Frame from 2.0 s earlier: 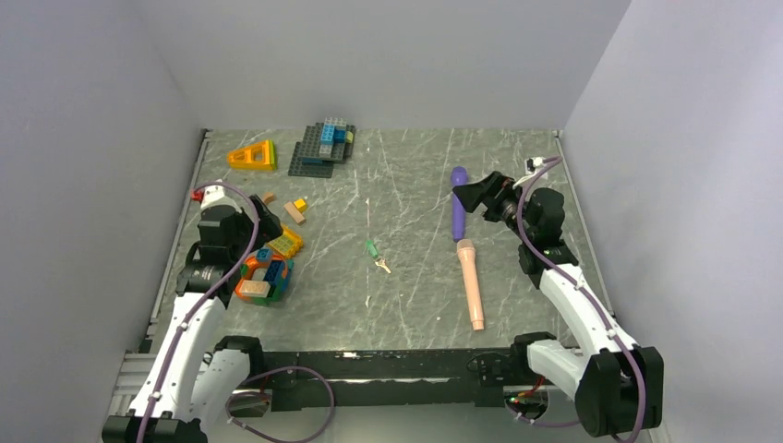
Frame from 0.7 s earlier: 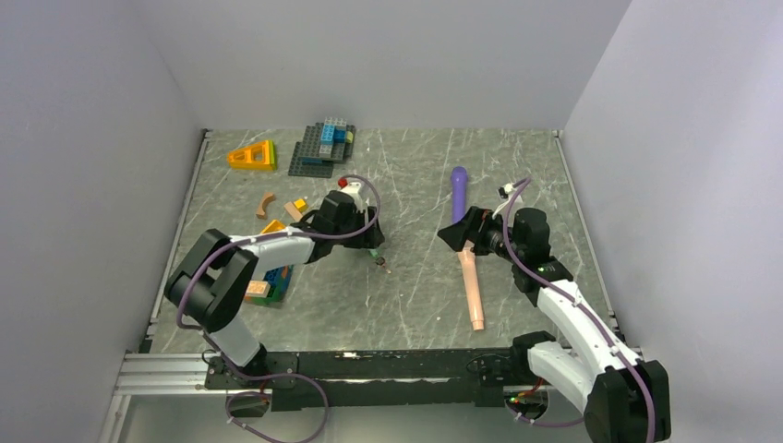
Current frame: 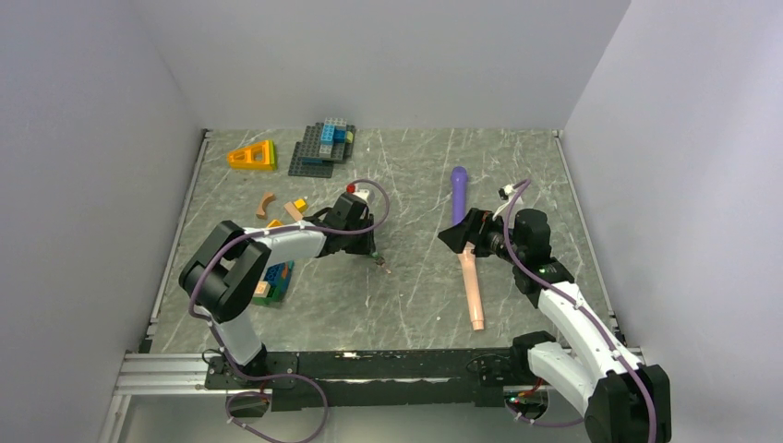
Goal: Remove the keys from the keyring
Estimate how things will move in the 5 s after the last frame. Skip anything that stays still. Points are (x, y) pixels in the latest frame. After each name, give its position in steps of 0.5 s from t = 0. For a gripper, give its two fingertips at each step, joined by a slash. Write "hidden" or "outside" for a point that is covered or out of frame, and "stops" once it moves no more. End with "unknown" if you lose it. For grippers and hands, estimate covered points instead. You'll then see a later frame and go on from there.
keyring with green tag and keys: (377, 256) (373, 248) (368, 229) (357, 226) (353, 228) (348, 227) (345, 228) (343, 228) (343, 230) (346, 254) (362, 297)
robot's left gripper: (368, 248)/(374, 249) (374, 243)/(374, 243) (367, 225)/(367, 225) (355, 220)/(355, 220) (352, 223)/(352, 223) (349, 224)/(349, 224) (344, 226)/(344, 226) (343, 226)/(343, 226) (342, 228)/(342, 228) (314, 242)/(338, 234) (316, 255)/(335, 269)
robot's right gripper: (440, 234)/(464, 235) (437, 235)/(460, 235) (410, 243)/(425, 229) (382, 264)/(390, 239) (360, 263)/(369, 235) (348, 253)/(357, 227) (342, 247)/(349, 232) (342, 238)/(345, 233) (342, 243)/(343, 242) (346, 251)/(346, 250) (363, 299)/(363, 298)

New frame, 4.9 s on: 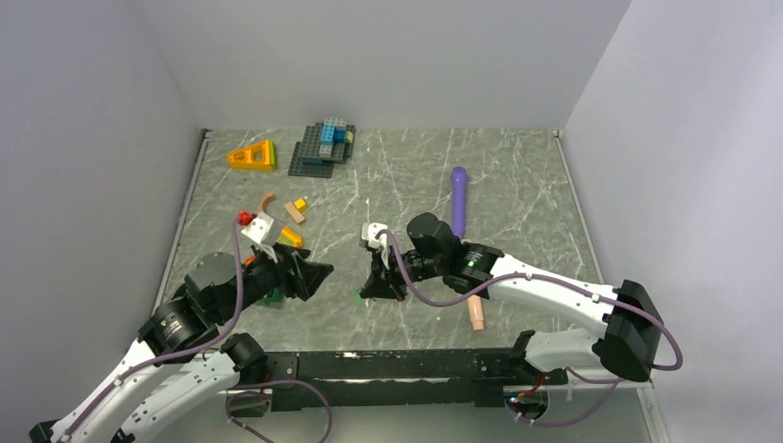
keyring with green tag and keys: (361, 295) (366, 308) (369, 308) (372, 308) (373, 311) (376, 308) (372, 291) (368, 280) (367, 277) stops
robot's left gripper: (311, 252)/(332, 265) (351, 275)/(360, 292) (366, 289)/(372, 305) (370, 292)/(374, 302) (373, 294)/(376, 302) (379, 300)/(379, 300) (371, 286)/(371, 286) (364, 272)/(364, 272) (365, 267)/(365, 267) stops
robot's right gripper: (361, 294)/(361, 294) (370, 308)/(370, 307) (371, 308)/(371, 307) (373, 308)/(373, 307) (376, 309)/(376, 309) (379, 308)/(379, 307) (382, 317)/(381, 277) (374, 284)/(377, 261) (364, 277)/(365, 264) stops

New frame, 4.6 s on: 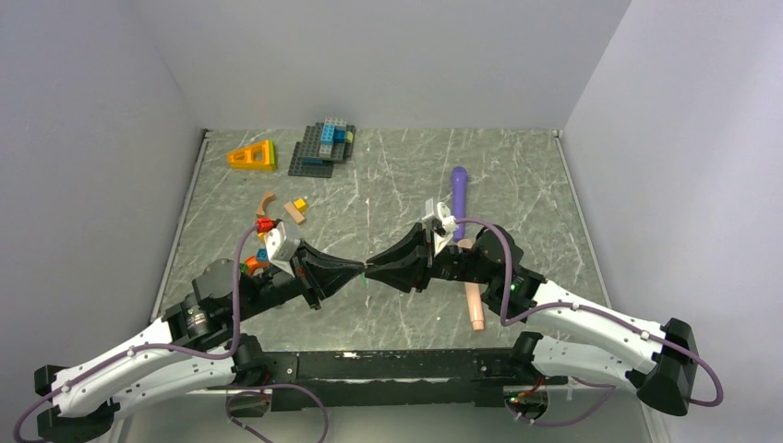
robot's left gripper: (364, 266)/(364, 266) (364, 263)/(364, 263) (363, 262)/(363, 262) (364, 262)/(364, 262) (364, 261)/(364, 261) (364, 258)/(364, 258) (351, 253)/(363, 271) (356, 269)/(364, 286) (365, 284)/(365, 284) (367, 283)/(367, 283) (370, 273)/(370, 273)
robot's right gripper: (365, 272)/(366, 262) (362, 271)/(363, 264) (362, 275)/(362, 267) (362, 271)/(363, 262) (362, 267)/(362, 262) (362, 263)/(362, 262) (366, 271)/(366, 270) (366, 284)/(366, 283) (366, 285)/(366, 284) (368, 284)/(367, 283) (368, 274)/(368, 274)

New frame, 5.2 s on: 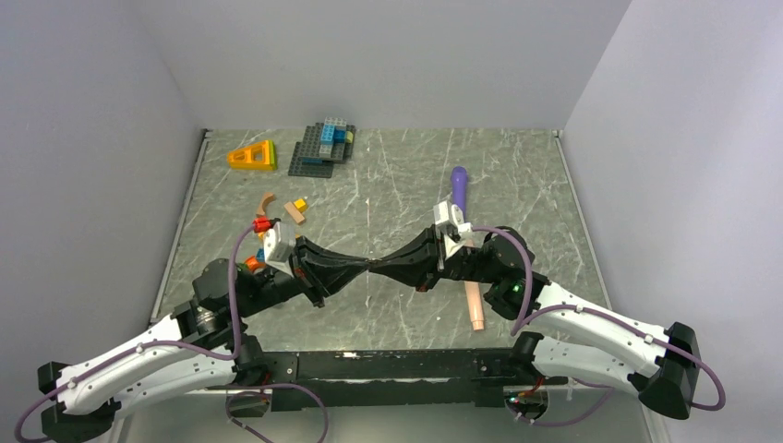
keyring with green tag and keys: (369, 266) (369, 256) (369, 263) (367, 277) (366, 289) (365, 291) (367, 283) (369, 279) (369, 278) (371, 271) (378, 262)
robot's left gripper: (371, 264)/(371, 264) (369, 249)/(373, 260) (336, 245)/(350, 279) (354, 262)/(363, 288) (366, 274)/(369, 286) (369, 281)/(369, 281) (369, 275)/(369, 275) (371, 274)/(371, 274) (371, 274)/(371, 274) (354, 250)/(368, 284) (323, 228)/(349, 252)
robot's right gripper: (369, 266)/(369, 265) (366, 255)/(366, 254) (372, 259)/(372, 259) (367, 284)/(367, 283) (365, 287)/(365, 287) (365, 288)/(365, 287) (366, 291)/(366, 280) (366, 286)/(365, 276) (365, 280)/(365, 279) (367, 274)/(367, 273) (381, 252)/(381, 252)

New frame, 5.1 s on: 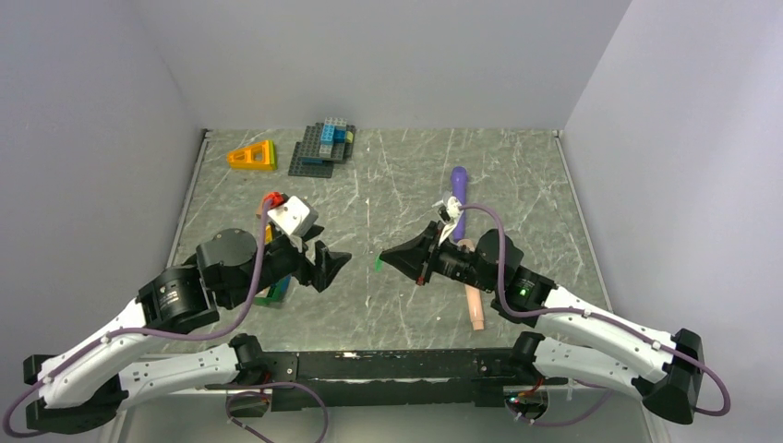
keyring with green tag and keys: (379, 261) (384, 278) (384, 286) (386, 288) (389, 286) (391, 282) (391, 273) (381, 257) (398, 255) (394, 273) (390, 288)
robot's left gripper: (325, 230)/(351, 255) (361, 258)/(371, 284) (382, 277)/(384, 290) (387, 285)/(387, 286) (392, 286)/(392, 286) (393, 276)/(393, 276) (394, 266)/(394, 266) (380, 247)/(380, 247) (356, 233)/(365, 257) (371, 264)/(379, 292) (385, 278)/(388, 299)
robot's right gripper: (381, 253)/(382, 253) (383, 278)/(383, 277) (383, 284)/(383, 283) (386, 287)/(386, 286) (392, 287)/(392, 286) (392, 278)/(392, 277) (394, 268)/(394, 267) (383, 248)/(383, 248) (402, 247)/(402, 246) (394, 275)/(394, 274) (388, 288)/(388, 288)

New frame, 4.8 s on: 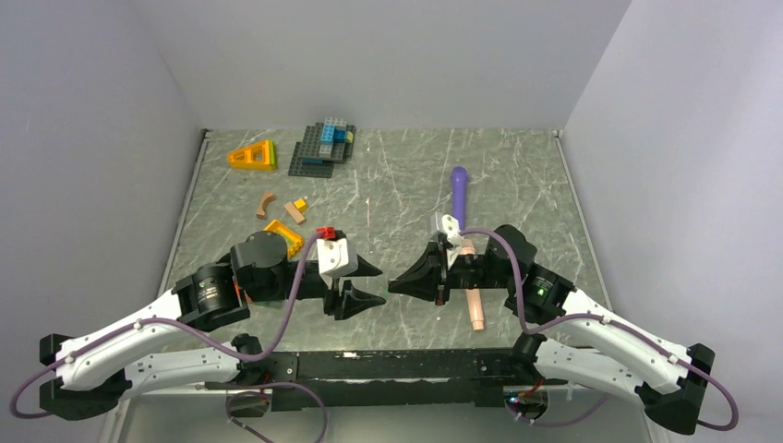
keyring with green tag and keys: (390, 288) (390, 290) (389, 293) (390, 295) (386, 277) (381, 259) (375, 251) (382, 252) (387, 263) (378, 284) (362, 313)
robot's left gripper: (381, 275)/(385, 300) (387, 284)/(388, 297) (387, 291)/(387, 297) (387, 292)/(387, 292) (390, 270)/(390, 270) (386, 250)/(386, 250) (377, 243)/(377, 243) (375, 234)/(378, 245) (365, 231)/(379, 265) (346, 250)/(359, 284) (355, 269)/(364, 294)
robot's right gripper: (388, 286)/(388, 285) (387, 292)/(387, 291) (387, 295)/(387, 294) (387, 293)/(387, 292) (388, 272)/(388, 271) (384, 252)/(384, 251) (376, 245)/(376, 244) (380, 245)/(380, 244) (399, 256)/(399, 255) (378, 276)/(378, 275) (358, 312)/(358, 311)

